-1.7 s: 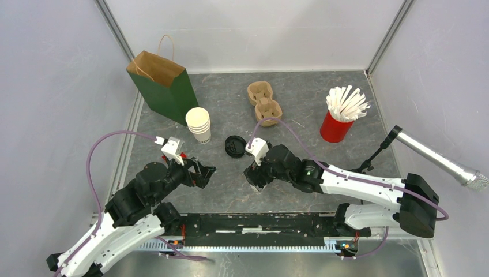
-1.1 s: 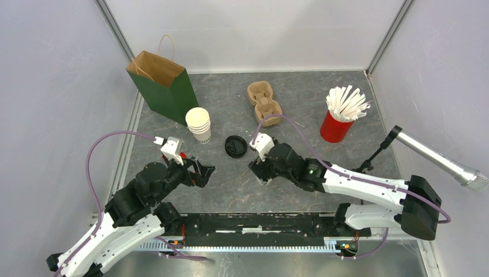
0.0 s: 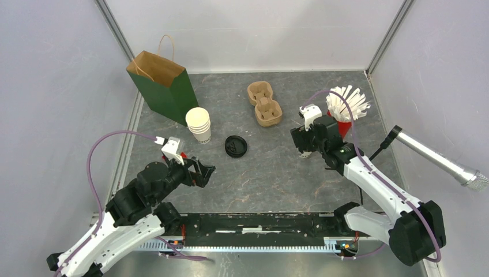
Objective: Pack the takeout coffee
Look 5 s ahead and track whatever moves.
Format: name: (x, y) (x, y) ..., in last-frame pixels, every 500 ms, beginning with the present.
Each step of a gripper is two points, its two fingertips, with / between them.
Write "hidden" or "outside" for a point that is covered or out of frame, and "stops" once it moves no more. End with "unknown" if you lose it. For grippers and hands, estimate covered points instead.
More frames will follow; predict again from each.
robot's left gripper: (195, 160)/(214, 165) (191, 159)/(211, 164) (181, 144)/(196, 142) (181, 124)/(187, 122) (184, 120)/(188, 118) (187, 121)/(188, 121) (188, 117)/(188, 117) (187, 120)/(190, 119) (189, 120)/(189, 120) (189, 116)/(189, 116) (190, 122)/(190, 122)
robot's right gripper: (297, 142)/(317, 133) (294, 139)/(315, 128) (283, 150)/(300, 137) (279, 156)/(294, 141) stops

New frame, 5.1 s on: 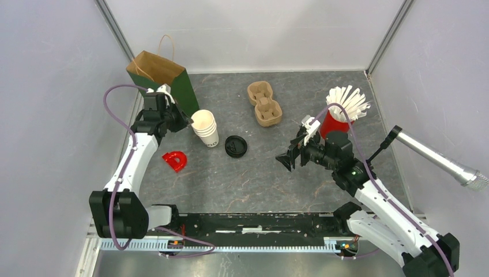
white paper cup: (205, 125) (206, 131) (206, 134) (206, 134) (206, 133) (205, 133) (207, 127) (207, 121) (203, 117) (219, 141) (249, 173)
robot's left gripper: (192, 121)/(192, 121) (193, 126)/(193, 126) (193, 131)/(193, 131) (194, 131)/(194, 131) (194, 132)/(194, 132) (195, 130)/(195, 130) (196, 124)/(196, 124) (192, 112)/(192, 112) (185, 107)/(185, 107) (206, 139)/(206, 139) (240, 165)/(240, 165)
robot's right gripper: (276, 157)/(290, 142) (239, 140)/(252, 132) (218, 132)/(228, 129) (218, 134)/(227, 132) (216, 134)/(225, 133) (216, 133)/(225, 132) (216, 133)/(225, 131) (215, 133)/(225, 131) (221, 130)/(234, 125) (265, 131)/(286, 118) (285, 145)/(306, 132)

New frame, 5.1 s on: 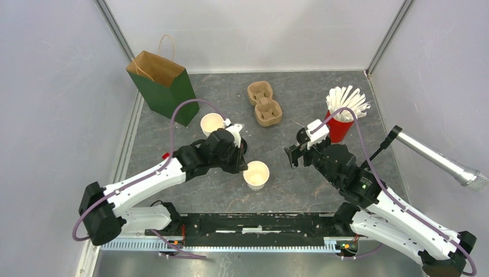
black cup lid: (235, 145) hidden (235, 145) (235, 145) (236, 145) (237, 145) (239, 142) (241, 139) (238, 140) (231, 162) (236, 160)
robot's left gripper: (246, 167)/(246, 167) (249, 165)/(254, 166) (232, 140)/(237, 141) (226, 145)/(230, 145) (225, 145)/(228, 145) (224, 147)/(227, 147) (226, 146)/(226, 146) (230, 137)/(230, 137) (228, 133)/(228, 133) (219, 161)/(219, 161) (223, 162)/(223, 162)
robot's right gripper: (285, 148)/(306, 135) (287, 151)/(307, 138) (286, 154)/(306, 139) (283, 156)/(302, 141) (283, 156)/(301, 141) (283, 156)/(301, 141) (282, 157)/(300, 141) (280, 159)/(299, 143) (279, 162)/(296, 146) stops

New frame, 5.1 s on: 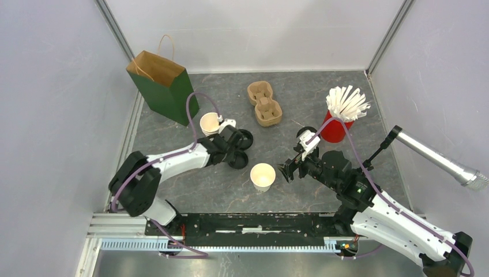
black cup lid: (237, 159) (245, 142) (256, 137) (266, 150) (266, 147) (267, 146) (271, 146) (277, 149) (274, 156) (274, 162) (270, 167)
stack of black lids: (242, 139) (247, 129) stops
robot's left gripper: (227, 155)/(227, 155) (235, 138)/(235, 138) (245, 132)/(245, 132) (261, 147)/(261, 147) (262, 144)/(262, 144) (264, 144)/(264, 144) (263, 143)/(263, 143) (249, 144)/(258, 143) (220, 144)/(234, 141) (227, 160)/(238, 159) (230, 164)/(238, 162)
robot's right gripper: (276, 165)/(292, 149) (276, 163)/(292, 147) (277, 161)/(293, 136) (273, 163)/(291, 138) (269, 163)/(287, 137) (260, 159)/(277, 133) (260, 156)/(276, 134) (270, 157)/(285, 136) (268, 162)/(279, 145) (275, 172)/(287, 156) (270, 179)/(281, 163)

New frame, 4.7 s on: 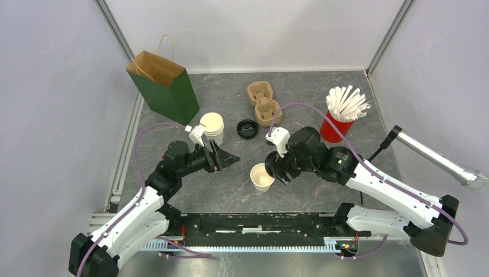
black cup lid: (274, 164) (267, 170) (263, 171) (260, 171) stops
robot's left gripper: (230, 160)/(239, 158) (230, 164)/(238, 162) (232, 166)/(239, 163) (232, 165)/(239, 163) (233, 167)/(240, 164) (235, 168)/(243, 166) (243, 166)/(255, 169) (245, 165)/(258, 170) (245, 165)/(258, 170) (246, 165)/(257, 169) (246, 165)/(254, 168)
robot's right gripper: (274, 175)/(286, 159) (268, 181)/(278, 164) (264, 180)/(274, 163) (261, 182)/(271, 165) (260, 183)/(270, 165) (258, 181)/(267, 163) (266, 180)/(277, 166) (267, 180)/(280, 166) (268, 180)/(280, 166) (266, 180)/(279, 167) (264, 180)/(276, 167)

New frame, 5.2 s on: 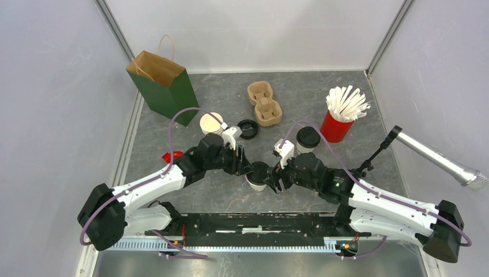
robot's left gripper: (245, 165)/(253, 168) (242, 168)/(253, 172) (239, 170)/(252, 174) (239, 169)/(250, 171) (237, 168)/(247, 170) (237, 172)/(246, 172) (240, 172)/(248, 172) (243, 171)/(248, 170) (244, 171)/(248, 170) (245, 172)/(252, 171) (246, 176)/(252, 174)
robot's right gripper: (264, 181)/(275, 168) (262, 180)/(273, 168) (259, 178)/(270, 165) (257, 173)/(264, 164) (254, 166)/(257, 163) (253, 171)/(254, 170) (253, 174)/(254, 172) stops

